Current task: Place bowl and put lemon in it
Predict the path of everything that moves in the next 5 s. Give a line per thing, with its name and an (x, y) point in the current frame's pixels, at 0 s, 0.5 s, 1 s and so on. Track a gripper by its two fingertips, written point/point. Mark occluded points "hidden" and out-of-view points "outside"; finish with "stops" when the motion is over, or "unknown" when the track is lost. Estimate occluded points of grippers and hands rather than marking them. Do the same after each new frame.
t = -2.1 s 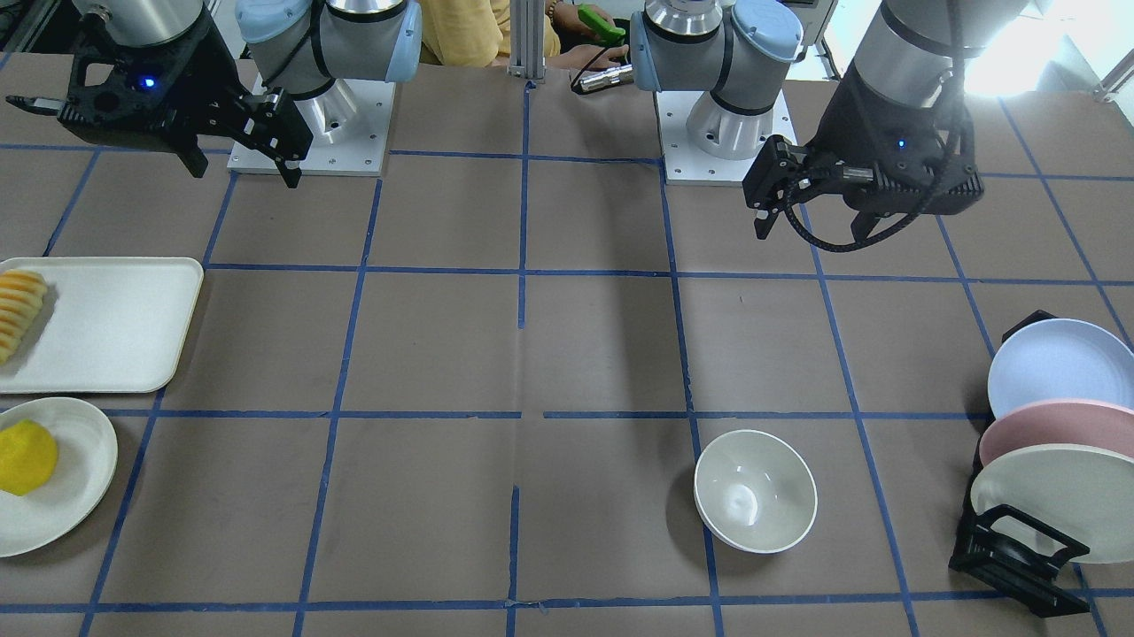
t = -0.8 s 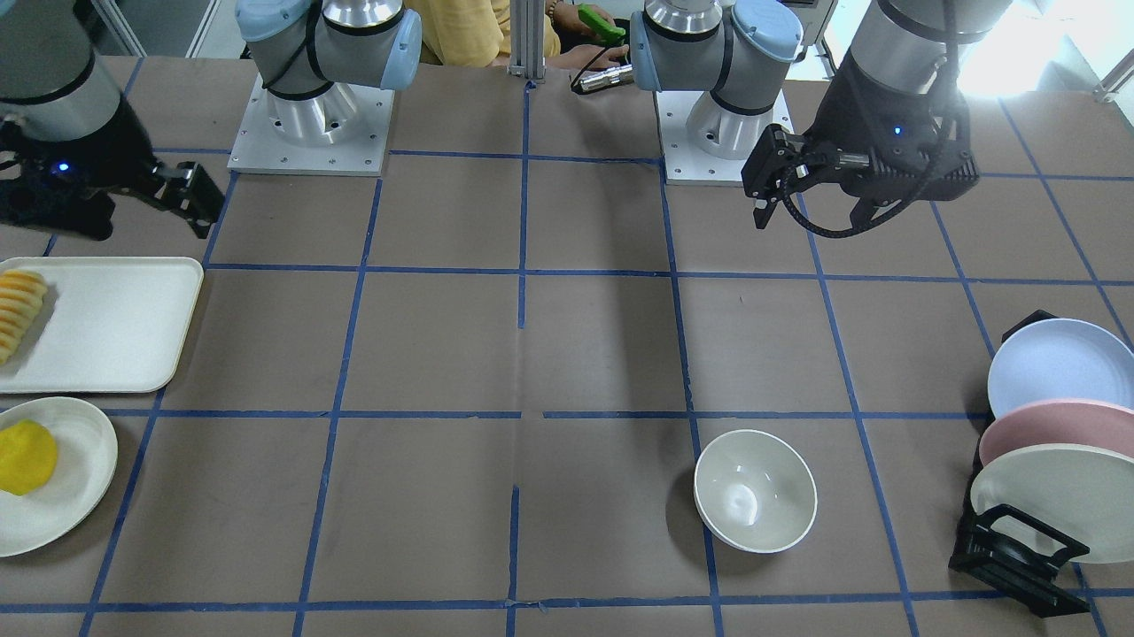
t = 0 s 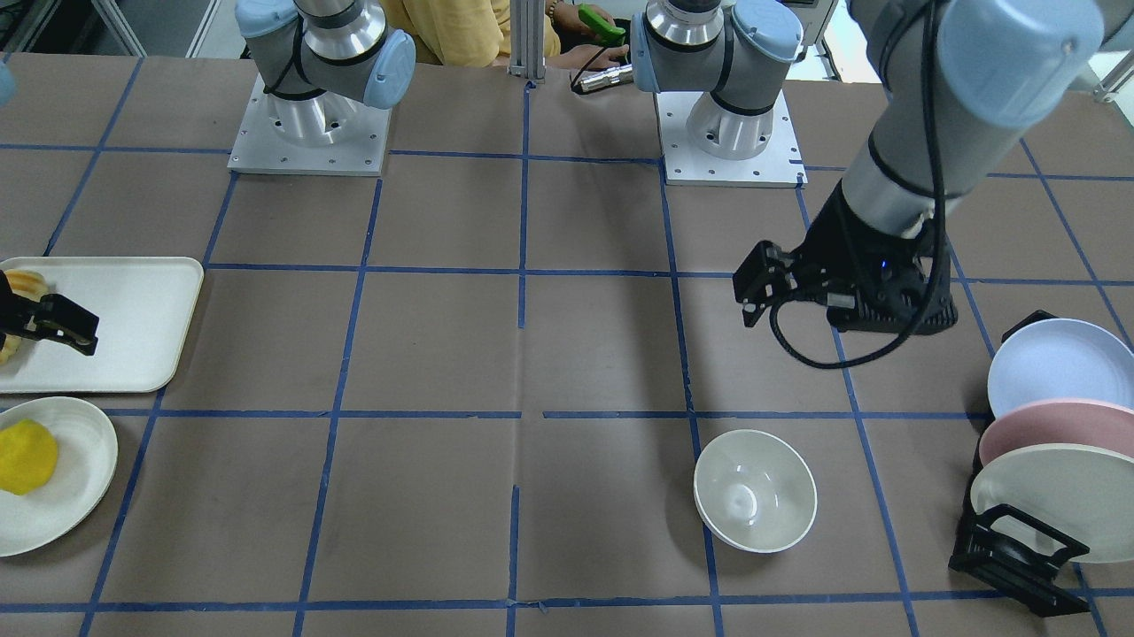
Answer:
white bowl: (755, 492) (755, 492) (754, 492) (749, 491) (743, 490) (732, 486) (571, 429) (518, 405) stops
yellow lemon: (23, 457) (23, 457) (23, 456) (21, 448) (19, 440) (19, 431) (51, 399) (119, 380) (205, 375) (294, 374) (384, 372)
robot's left gripper: (834, 322)/(751, 318) (842, 450)/(767, 448) (859, 498)/(791, 498) (835, 494)/(778, 494) (809, 496)/(796, 496) (780, 492)/(780, 492) (628, 434)/(628, 434) (568, 407)/(568, 407) (571, 408)/(571, 408) (616, 405)/(568, 405) (726, 339)/(647, 335)
robot's right gripper: (89, 343)/(3, 340) (60, 397)/outside (60, 429)/outside (63, 439)/outside (48, 443)/outside (43, 415)/outside (81, 382)/(30, 387) (147, 363)/(97, 365) (225, 357)/(176, 357) (327, 347)/(277, 348) (409, 353)/(361, 352)

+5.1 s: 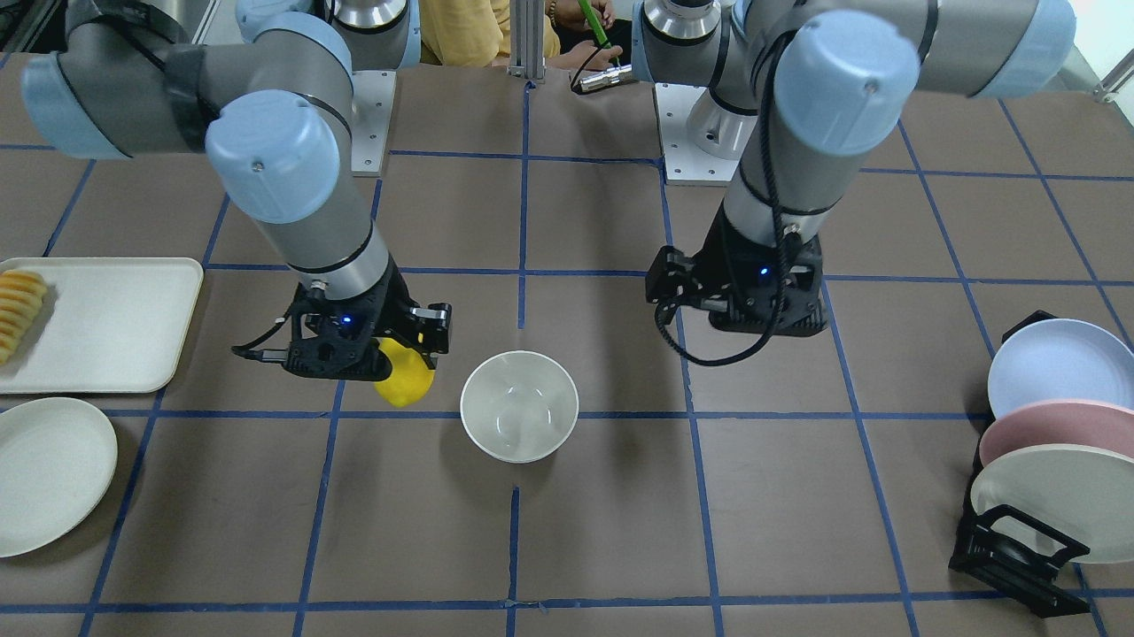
yellow lemon: (402, 372) (448, 387) (494, 402) (517, 410) stops
robot's left gripper: (750, 322)/(670, 317) (806, 265)/(720, 256) (811, 261)/(725, 252) (814, 255)/(727, 247) (813, 255)/(726, 247) (823, 246)/(735, 242) (841, 236)/(754, 234) stops
robot's right gripper: (429, 358)/(382, 356) (517, 379)/(474, 374) (538, 391)/(497, 385) (538, 400)/(498, 394) (538, 404)/(498, 397) (544, 406)/(478, 395) (443, 358)/(365, 346) (344, 262)/(260, 249) (334, 230)/(248, 220) stops

